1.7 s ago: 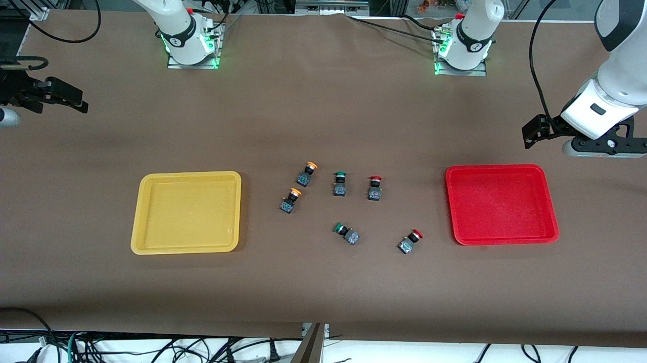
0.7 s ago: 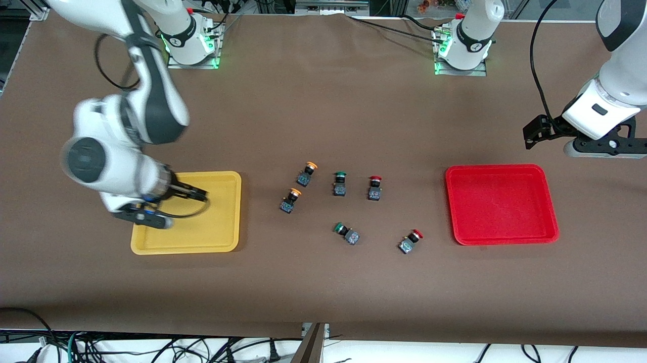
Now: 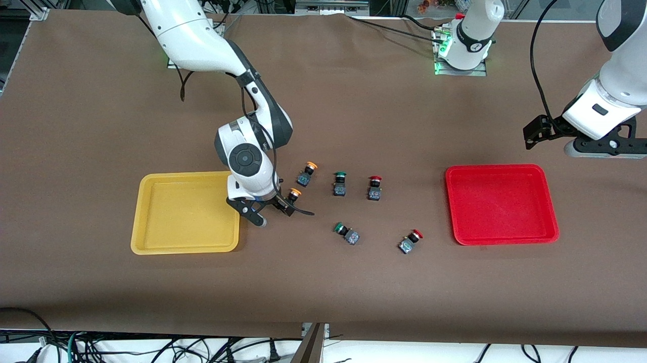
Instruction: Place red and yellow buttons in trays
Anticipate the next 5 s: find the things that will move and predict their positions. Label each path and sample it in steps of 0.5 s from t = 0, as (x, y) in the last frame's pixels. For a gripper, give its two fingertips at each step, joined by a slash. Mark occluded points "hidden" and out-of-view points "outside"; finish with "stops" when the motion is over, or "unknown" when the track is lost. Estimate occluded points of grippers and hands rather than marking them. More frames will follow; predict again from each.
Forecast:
yellow push button: (290, 201) (290, 201) (260, 202) (199, 203) (158, 204) (154, 208) hidden (154, 210) stops
robot's left gripper: (528, 146)/(569, 147) (528, 146)/(569, 147) (528, 146)/(569, 147) (528, 146)/(569, 147) (528, 146)/(569, 147) (528, 146)/(570, 147) (528, 148)/(570, 149) (527, 148)/(568, 149) (502, 157)/(539, 159) (424, 215)/(455, 223) (396, 235)/(423, 244)
robot's right gripper: (265, 196)/(286, 212) (280, 197)/(299, 211) (272, 204)/(282, 210) (184, 209)/(197, 212) (147, 204)/(160, 207) (142, 206)/(163, 210) (203, 201)/(230, 210) (281, 187)/(302, 202) (297, 177)/(318, 192) (299, 175)/(320, 188) (303, 179)/(313, 185)

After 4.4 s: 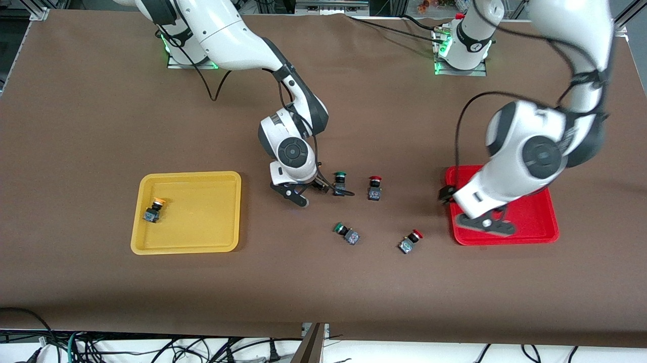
red push button: (409, 241) (409, 241) (409, 241) (409, 241) hidden hidden hidden (490, 204) (490, 204) (490, 204) hidden
robot's left gripper: (443, 204)/(476, 210) (398, 233)/(426, 242) (392, 236)/(418, 247) (397, 243)/(409, 249) (438, 207)/(451, 211) (476, 201)/(491, 208) (412, 196)/(441, 200) (358, 189)/(384, 189) (366, 192)/(382, 191) (404, 191)/(417, 191) (475, 194)/(488, 198)
robot's right gripper: (299, 174)/(320, 188) (303, 178)/(316, 186) (264, 195)/(275, 200) (184, 212)/(195, 216) (172, 209)/(191, 214) (117, 198)/(150, 202) (70, 153)/(109, 156) (24, 117)/(65, 121) (27, 99)/(70, 103) (32, 104)/(75, 107) (32, 104)/(74, 108)

